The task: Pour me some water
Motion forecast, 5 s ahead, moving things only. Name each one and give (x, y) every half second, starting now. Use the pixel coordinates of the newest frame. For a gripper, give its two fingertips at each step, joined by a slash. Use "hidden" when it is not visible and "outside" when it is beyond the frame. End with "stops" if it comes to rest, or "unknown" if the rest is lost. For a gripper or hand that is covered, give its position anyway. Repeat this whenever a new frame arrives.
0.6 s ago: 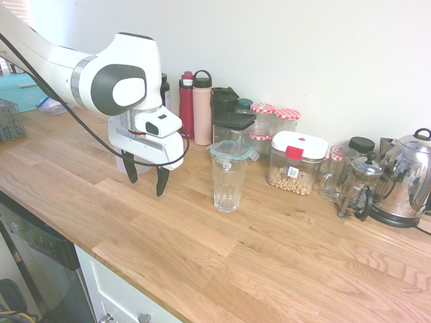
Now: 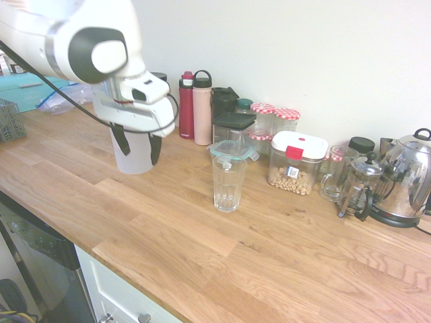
translucent pitcher with blue lid: (131, 131) (131, 131) (131, 131) (131, 131) (131, 131) (131, 117) (132, 103) (150, 90) (214, 87) (260, 134) (257, 172)
gripper: (153, 163)/(128, 154) (121, 119)/(90, 116) (131, 126)/(104, 124) (136, 128)/(109, 126) (133, 129)/(106, 126) (120, 128)/(116, 127) (118, 115)/(115, 115) (144, 78)/(140, 78) (225, 67)/(220, 68) (280, 110)/(276, 110) (269, 148)/(266, 149)

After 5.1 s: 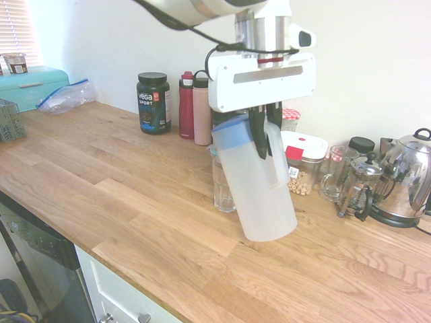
translucent pitcher with blue lid: (256, 178) (255, 178) (258, 175) (269, 174) (278, 174) (277, 165) (257, 136) (223, 98) (181, 73) (135, 91) (120, 115)
gripper: (267, 152)/(263, 153) (256, 159)/(253, 160) (260, 147)/(257, 148) (268, 140)/(265, 142) (275, 140)/(273, 142) (278, 134)/(275, 136) (263, 111)/(260, 113) (217, 60)/(213, 61) (168, 56)/(165, 56) (114, 83)/(111, 83) (95, 110)/(92, 110)

